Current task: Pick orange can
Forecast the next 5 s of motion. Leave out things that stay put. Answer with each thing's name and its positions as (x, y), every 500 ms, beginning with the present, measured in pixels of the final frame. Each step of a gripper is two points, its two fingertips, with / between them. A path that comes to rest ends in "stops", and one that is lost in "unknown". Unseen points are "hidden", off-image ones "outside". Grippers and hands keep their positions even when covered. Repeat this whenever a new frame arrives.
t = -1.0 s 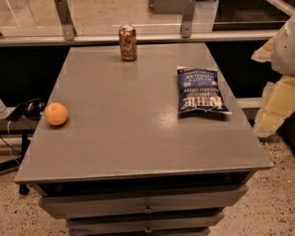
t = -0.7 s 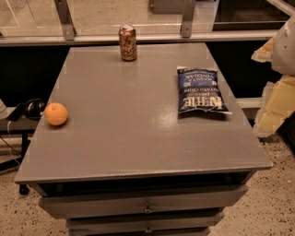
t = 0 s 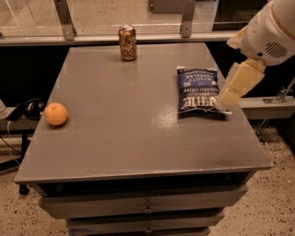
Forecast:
robot gripper: (221, 107)/(220, 100) (193, 90)/(190, 85) (175, 83)/(172, 78) (162, 81)/(160, 76) (144, 74)/(142, 70) (133, 59)/(133, 54) (126, 46)/(132, 38) (118, 43)/(127, 34) (112, 42)/(123, 34) (114, 40)/(120, 34) (114, 37)/(120, 31)

